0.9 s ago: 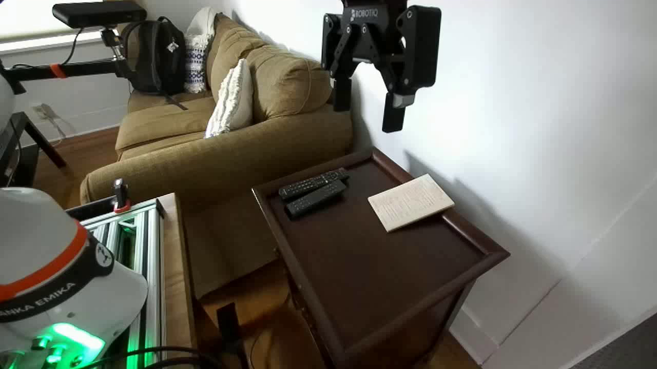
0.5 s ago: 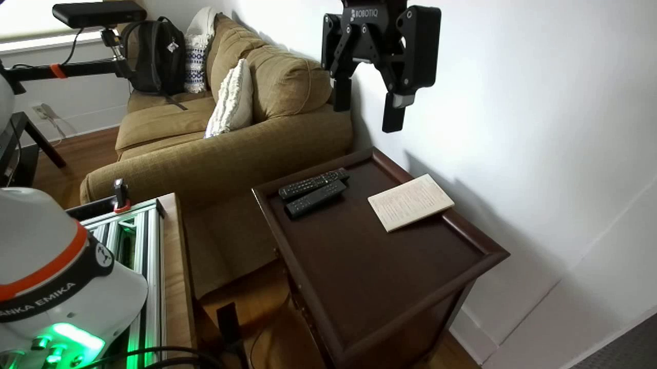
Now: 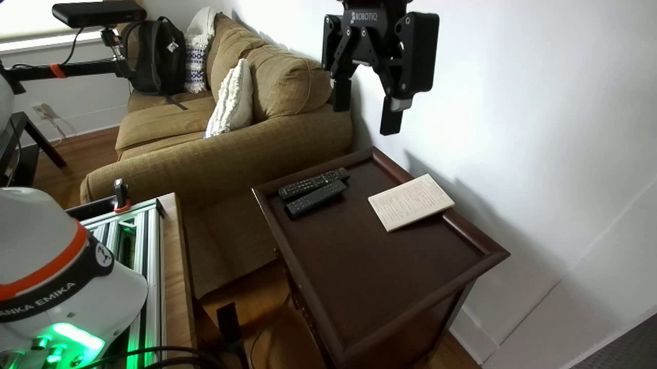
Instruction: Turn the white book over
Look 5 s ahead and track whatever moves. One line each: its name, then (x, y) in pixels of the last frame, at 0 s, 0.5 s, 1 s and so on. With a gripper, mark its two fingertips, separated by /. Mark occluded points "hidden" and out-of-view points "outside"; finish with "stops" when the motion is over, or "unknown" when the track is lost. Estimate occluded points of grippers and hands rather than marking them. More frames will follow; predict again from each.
gripper: (391, 134)/(344, 114) (429, 178)/(388, 145) (421, 175)/(394, 139) (424, 185)/(400, 148) (422, 197)/(400, 163) (429, 211)/(407, 180) (433, 221)/(411, 192) (436, 223)/(416, 194) (437, 221)/(419, 194) (429, 213)/(421, 201) (424, 197)/(422, 194)

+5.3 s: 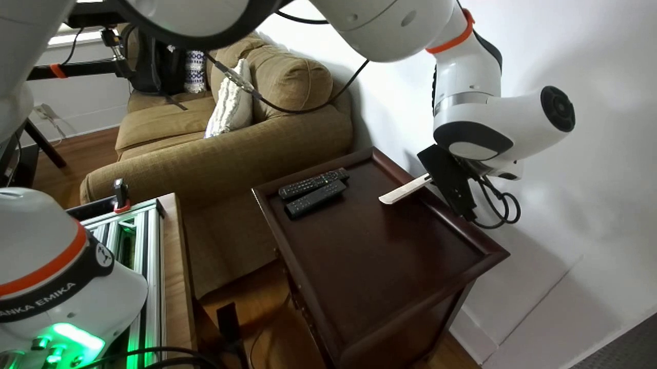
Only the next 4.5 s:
white book: (410, 188) (411, 173) (406, 187) (408, 213) (403, 216) (403, 221) (407, 227) stops
gripper: (430, 185)/(428, 181) (428, 165)/(426, 162) (423, 179)/(420, 176) (425, 201)/(422, 199) (417, 205)/(413, 203) (423, 202)/(413, 197) (436, 187)/(413, 172) (440, 177)/(420, 155) (432, 176)/(413, 152) (428, 175)/(409, 150)

